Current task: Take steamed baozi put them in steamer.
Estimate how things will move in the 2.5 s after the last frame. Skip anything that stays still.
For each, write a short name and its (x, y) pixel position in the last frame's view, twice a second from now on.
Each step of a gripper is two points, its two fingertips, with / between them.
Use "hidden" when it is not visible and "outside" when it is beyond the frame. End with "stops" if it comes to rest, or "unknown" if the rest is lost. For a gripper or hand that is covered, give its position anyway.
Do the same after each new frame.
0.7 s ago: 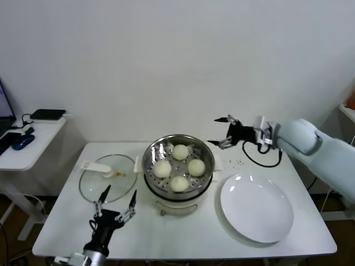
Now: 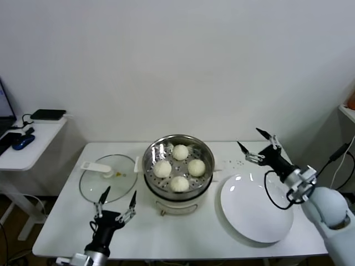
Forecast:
robot's right gripper: (253, 126)/(234, 140) (269, 152)/(247, 160) (270, 172)/(247, 178) (265, 179)/(243, 184) stops

